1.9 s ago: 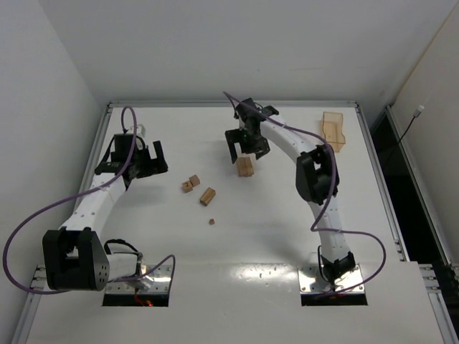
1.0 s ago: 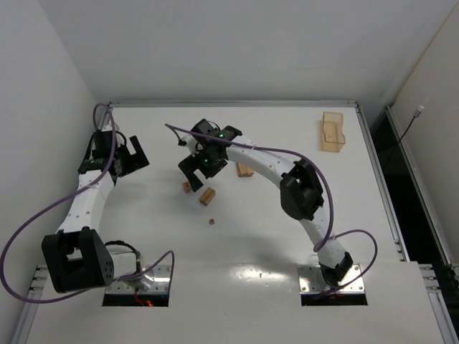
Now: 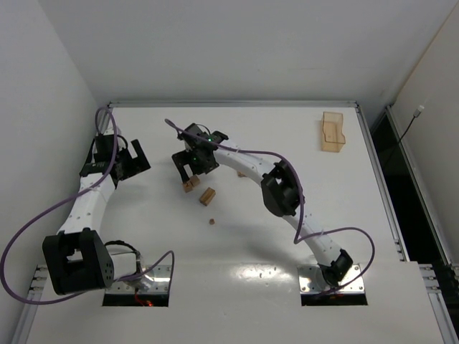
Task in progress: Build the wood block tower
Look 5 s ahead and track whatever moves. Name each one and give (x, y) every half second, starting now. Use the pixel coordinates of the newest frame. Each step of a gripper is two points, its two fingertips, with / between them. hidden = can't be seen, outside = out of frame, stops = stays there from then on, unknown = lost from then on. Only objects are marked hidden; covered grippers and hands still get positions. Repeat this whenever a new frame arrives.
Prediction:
robot's left gripper: (126, 175)/(148, 165) (126, 174)/(149, 165) (127, 174)/(149, 164) (127, 175)/(150, 166) (132, 175)/(155, 168) (138, 175)/(160, 169) (139, 175)/(161, 169) stops
robot's right gripper: (183, 182)/(203, 174) (177, 190)/(195, 178) (181, 190)/(199, 178) (185, 185)/(195, 178) (199, 177)/(205, 166) (236, 147)/(237, 134) (247, 151)/(245, 139) (247, 160)/(245, 149) (248, 164)/(245, 154) stops

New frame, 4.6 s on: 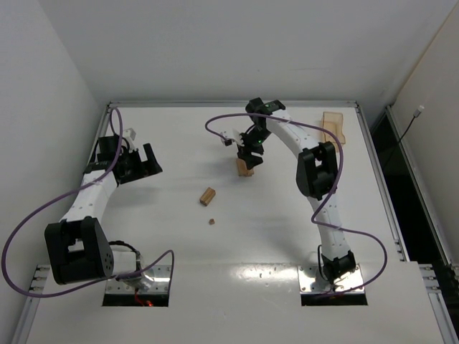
oblong wooden block: (207, 196) (207, 196) (207, 196) (207, 196) (207, 196) (207, 196) (207, 196) (207, 196) (207, 196) (207, 196) (210, 169)
robot's left gripper: (141, 176)/(162, 170) (142, 176)/(163, 170) (142, 177)/(163, 170) (142, 177)/(163, 170) (142, 177)/(163, 170) (142, 177)/(163, 170) (136, 169)/(157, 162) (136, 173)/(157, 165) stops
robot's right gripper: (247, 168)/(244, 158) (246, 168)/(243, 157) (246, 170)/(243, 160) (244, 170)/(242, 160) (243, 172)/(240, 154) (237, 153)/(234, 131) (215, 187)/(203, 169) (213, 198)/(200, 184) (211, 202)/(198, 190) (210, 202)/(202, 196) (210, 189)/(208, 184)

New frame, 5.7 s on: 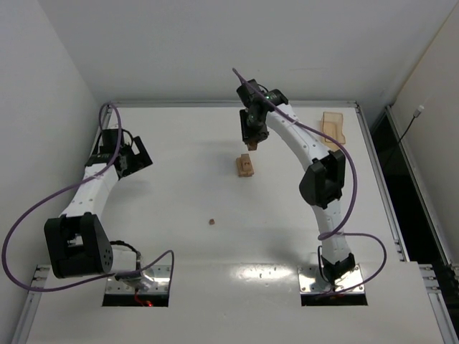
oblong wooden block: (252, 143) (245, 148) (246, 148) (249, 149) (249, 152) (247, 154) stops
robot's right gripper: (247, 143)/(252, 142) (239, 150)/(245, 150) (241, 148)/(246, 148) (245, 150)/(250, 150) (245, 154)/(250, 153) (242, 155)/(248, 155) (243, 156)/(248, 155) (243, 157)/(248, 157) (235, 158)/(253, 156) (234, 150)/(252, 145) (237, 199)/(234, 188)

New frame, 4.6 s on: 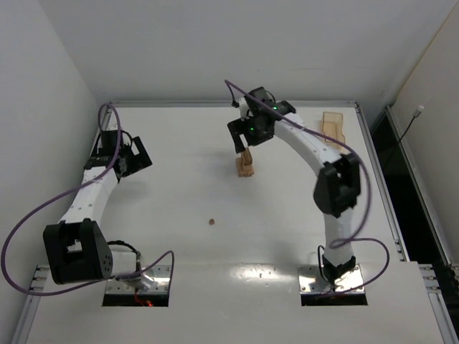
tiny wooden cube: (212, 221) (212, 221) (212, 221) (212, 221) (212, 221) hidden hidden hidden hidden (247, 152) (247, 152)
robot's right gripper: (237, 151)/(252, 144) (236, 208)/(232, 198) (216, 217)/(212, 211) (209, 221)/(206, 216) (210, 223)/(208, 218) (213, 226)/(210, 221) (212, 225)/(211, 223) (218, 188)/(218, 187) (243, 136)/(244, 136) (246, 152)/(247, 151) (246, 153)/(248, 153)

